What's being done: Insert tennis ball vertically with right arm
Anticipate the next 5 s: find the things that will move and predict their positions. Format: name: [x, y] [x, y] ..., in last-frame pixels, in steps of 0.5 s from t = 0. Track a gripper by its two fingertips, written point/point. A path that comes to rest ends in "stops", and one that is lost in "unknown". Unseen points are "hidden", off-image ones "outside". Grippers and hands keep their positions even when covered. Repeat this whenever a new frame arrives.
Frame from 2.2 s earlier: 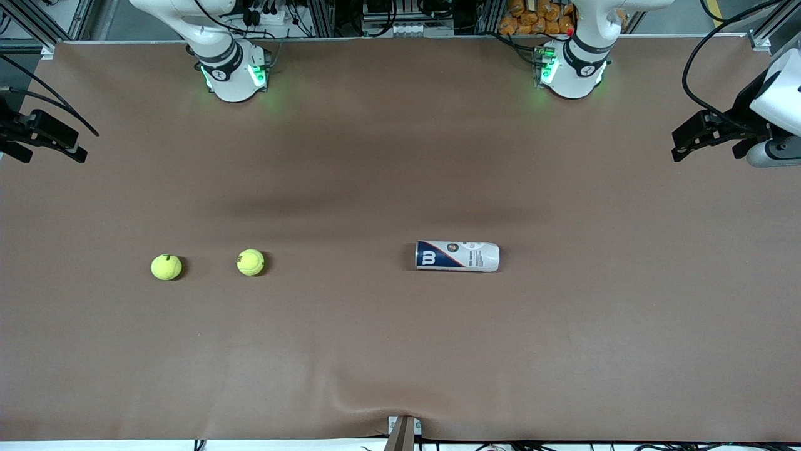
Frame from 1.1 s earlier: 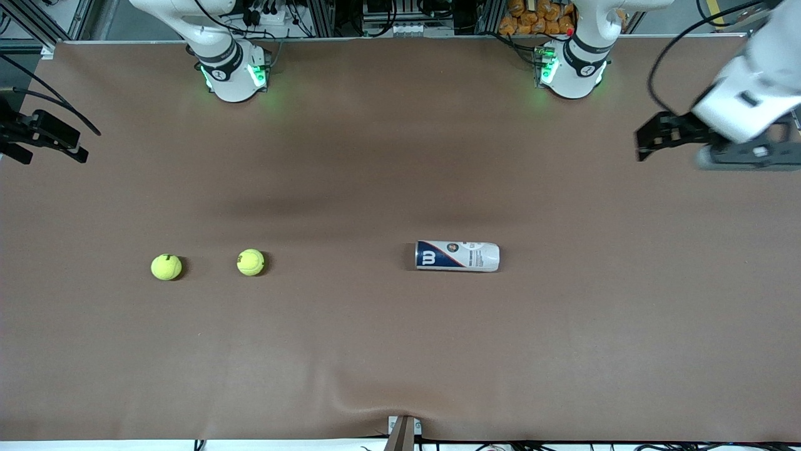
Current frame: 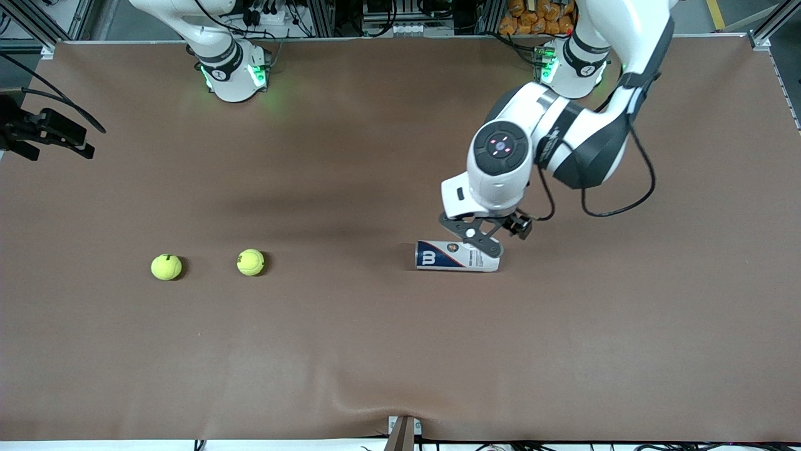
yellow tennis ball: [250, 262] [250, 262] [250, 262] [250, 262] [250, 262] [250, 262] [250, 262] [250, 262] [250, 262] [218, 257] [173, 237]
robot's left gripper: [476, 210]/[511, 231] [471, 212]/[498, 241] [476, 219]/[496, 253] [471, 226]/[488, 260] [465, 225]/[479, 259] [453, 226]/[461, 259] [460, 232]/[464, 264] [466, 234]/[466, 267] [470, 237]/[469, 269] [475, 240]/[475, 272] [475, 240]/[478, 271]
robot's right gripper: [41, 156]/[92, 154] [68, 162]/[117, 157] [104, 179]/[151, 174] [159, 206]/[203, 204] [192, 241]/[232, 240] [213, 258]/[249, 257] [232, 261]/[266, 261] [233, 263]/[267, 262] [238, 263]/[261, 263] [208, 264]/[234, 264] [154, 231]/[185, 234]

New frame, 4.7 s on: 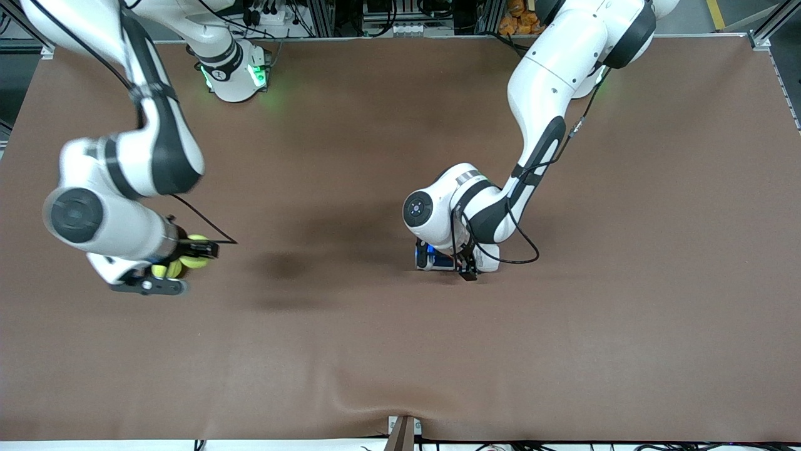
tennis ball can: [457, 257] [457, 257] [457, 257] [457, 257] [457, 257] [437, 257] [400, 258] [364, 259] [337, 251] [330, 242] [334, 238]
yellow tennis ball: [194, 252] [154, 224] [135, 221] [126, 219] [124, 219] [124, 219] [124, 219] [124, 219] [121, 219] [131, 218] [171, 217]
robot's left gripper: [475, 240]/[477, 271] [476, 240]/[479, 271] [476, 241]/[480, 270] [477, 244]/[480, 269] [477, 244]/[480, 269] [462, 244]/[464, 269] [415, 250]/[418, 274] [378, 258]/[387, 282] [344, 250]/[357, 273] [331, 243]/[345, 266] [331, 241]/[344, 263]
robot's right gripper: [182, 251]/[210, 253] [141, 225]/[174, 228] [121, 220]/[154, 224] [115, 219]/[148, 224] [112, 219]/[145, 224] [112, 219]/[145, 224] [112, 219]/[145, 224] [114, 219]/[146, 224] [106, 219]/[139, 224] [117, 219]/[148, 223] [154, 216]/[185, 223]

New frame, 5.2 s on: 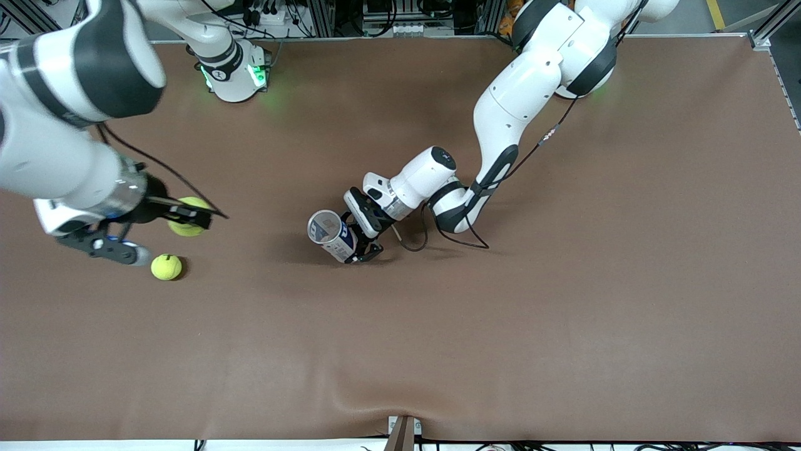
yellow tennis ball: [189, 217] [259, 223] [305, 228] [325, 229] [332, 230] [340, 241] [347, 249] stops
robot's right gripper: [176, 215]/[206, 223] [253, 221]/[280, 232] [295, 225]/[321, 237] [315, 221]/[340, 232] [315, 219]/[341, 231] [308, 218]/[344, 233] [243, 215]/[283, 228] [147, 233]/[189, 242] [106, 257]/[148, 263] [121, 274]/[160, 277] [133, 273]/[169, 274]

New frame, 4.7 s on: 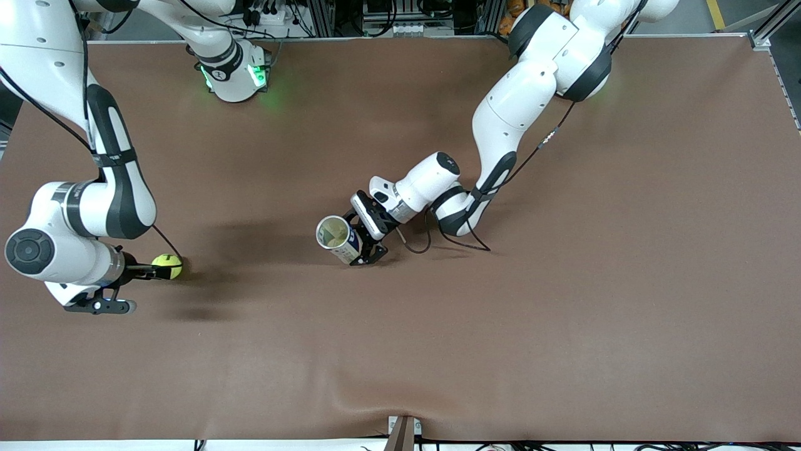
yellow tennis ball: [166, 267] [166, 267] [165, 267] [164, 267] [180, 259] [202, 248] [235, 233] [286, 217] [327, 225] [340, 234] [347, 242]
robot's right gripper: [127, 273]/[164, 275] [137, 271]/[173, 272] [148, 271]/[182, 271] [152, 271]/[176, 271] [150, 270]/[174, 270] [175, 253]/[200, 255] [221, 234]/[247, 241] [272, 215]/[297, 225] [314, 222]/[338, 235] [323, 229]/[345, 241] [316, 225]/[349, 244]

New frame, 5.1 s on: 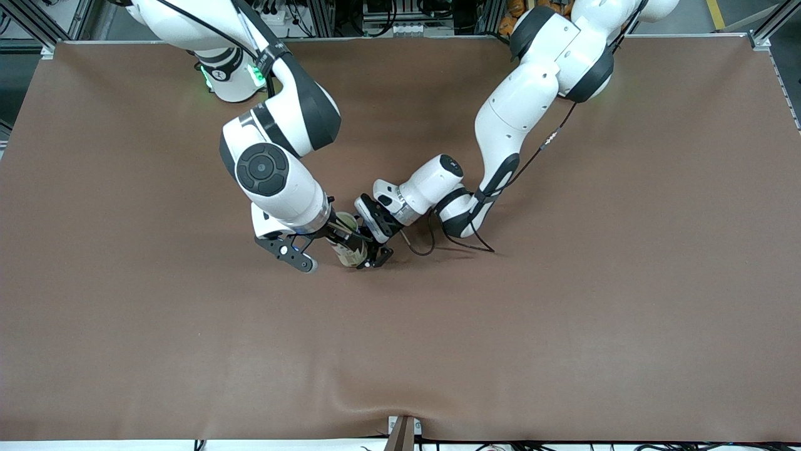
robot's left gripper: [340, 241]/[357, 268] [348, 242]/[364, 269] [367, 235]/[382, 263] [407, 250]/[422, 279] [406, 261]/[425, 291] [387, 270]/[412, 300] [396, 263]/[427, 291] [443, 247]/[481, 272] [547, 220]/[600, 232] [610, 210]/[667, 212] [627, 212]/[679, 208]
robot's right gripper: [316, 225]/[349, 244] [256, 218]/[294, 234] [127, 201]/[171, 211] [38, 194]/[84, 201] [42, 195]/[89, 201] [41, 192]/[88, 198] [31, 166]/[82, 172] [23, 146]/[74, 148] outside/[52, 149] [0, 147]/[55, 146] [13, 143]/[68, 141]

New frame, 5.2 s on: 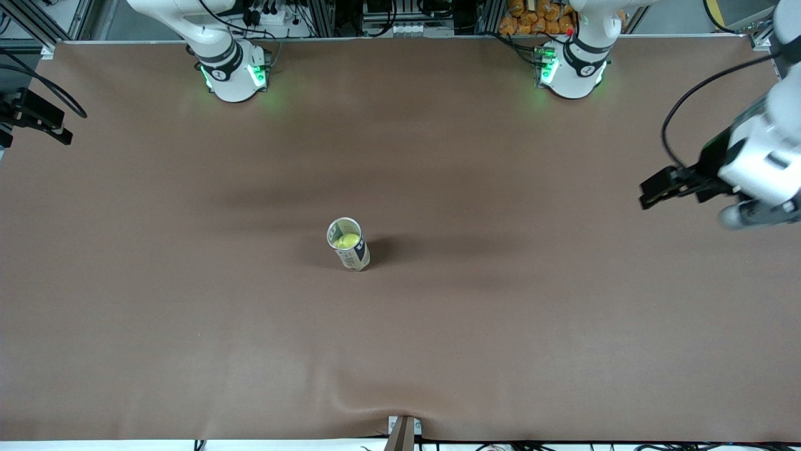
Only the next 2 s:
robot's left gripper: [645, 205]/[697, 197] [671, 165]/[723, 155] [677, 141]/[728, 132] stops
robot's right gripper: [14, 143]/[70, 140] [12, 144]/[68, 141] outside/[48, 142] [10, 146]/[63, 145] [11, 146]/[64, 146]

